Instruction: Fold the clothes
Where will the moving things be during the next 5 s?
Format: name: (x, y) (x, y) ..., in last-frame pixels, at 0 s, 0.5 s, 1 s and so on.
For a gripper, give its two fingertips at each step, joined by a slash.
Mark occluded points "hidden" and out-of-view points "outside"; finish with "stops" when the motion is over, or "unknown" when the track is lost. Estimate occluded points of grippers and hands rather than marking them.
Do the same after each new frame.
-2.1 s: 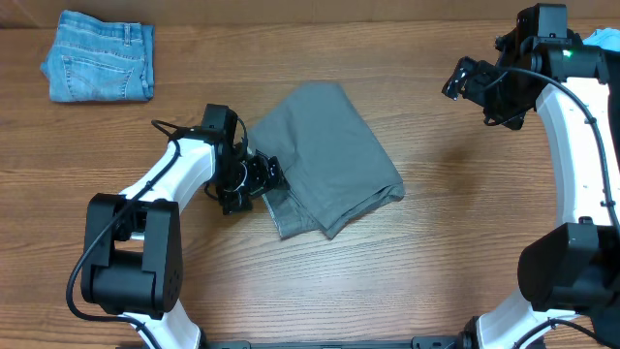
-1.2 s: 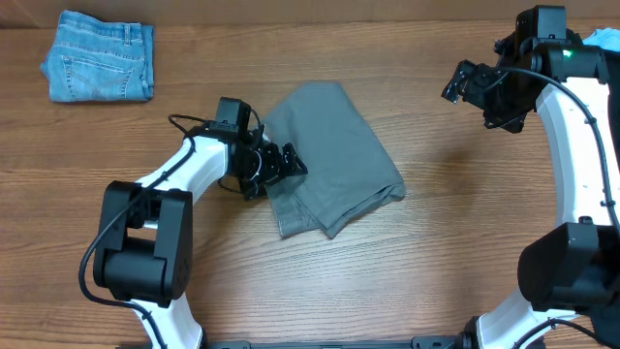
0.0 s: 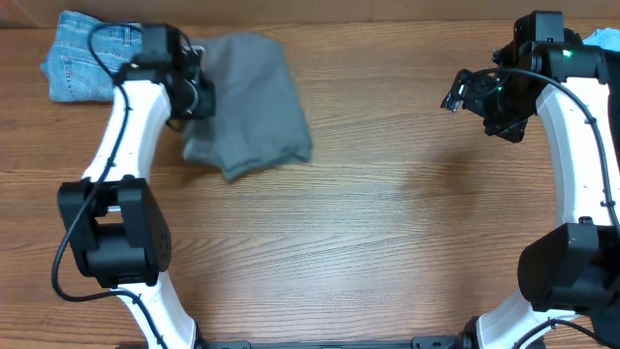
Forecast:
folded gray shorts: (245, 105) (174, 80) (132, 61) (112, 60) (101, 63) (96, 67) stops
robot's left gripper: (202, 105)/(203, 105) (126, 78)/(128, 78) (96, 54)/(97, 54) (61, 48)/(63, 48) (32, 57)/(52, 58) (12, 45)/(59, 44) (60, 18)/(60, 18) (75, 57)/(75, 57) (40, 4)/(41, 4) (69, 48)/(76, 46) outside
robot's right gripper: (442, 107)/(485, 128) (440, 111)/(483, 133) (438, 115)/(480, 140) (438, 116)/(479, 142) (438, 121)/(479, 147) (437, 123)/(480, 147) (437, 126)/(480, 151) (437, 132)/(480, 157) (425, 135)/(469, 158) (421, 134)/(465, 158) (436, 115)/(486, 139)

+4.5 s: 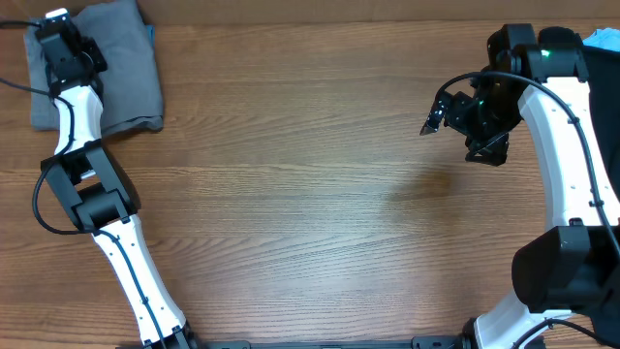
robot's left gripper: (69, 48)/(76, 46) outside (12, 15)/outside (15, 55)/(89, 35) (51, 168)/(134, 153) (105, 188)/(160, 165) (116, 180)/(163, 154) (130, 185)/(171, 157) (140, 192)/(177, 164) stops
robot's right gripper: (421, 134)/(465, 158) (436, 115)/(486, 139) (511, 187)/(575, 215) (521, 242)/(584, 264) (523, 218)/(585, 242) (521, 222)/(583, 246) (518, 230)/(580, 253) (517, 219)/(579, 241) (475, 176)/(526, 187) (453, 190)/(501, 193) (451, 191)/(500, 192)

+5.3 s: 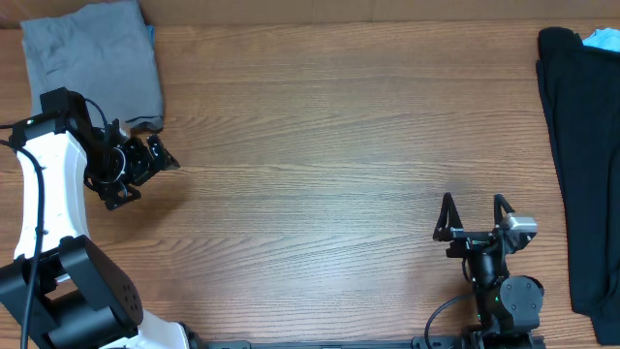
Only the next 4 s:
robot's left gripper: (142, 194)/(178, 165) (142, 194)/(178, 165) (140, 195)/(177, 167) (196, 155)/(245, 153) (187, 180)/(238, 181) (170, 196)/(221, 196) (175, 206)/(225, 207) stops

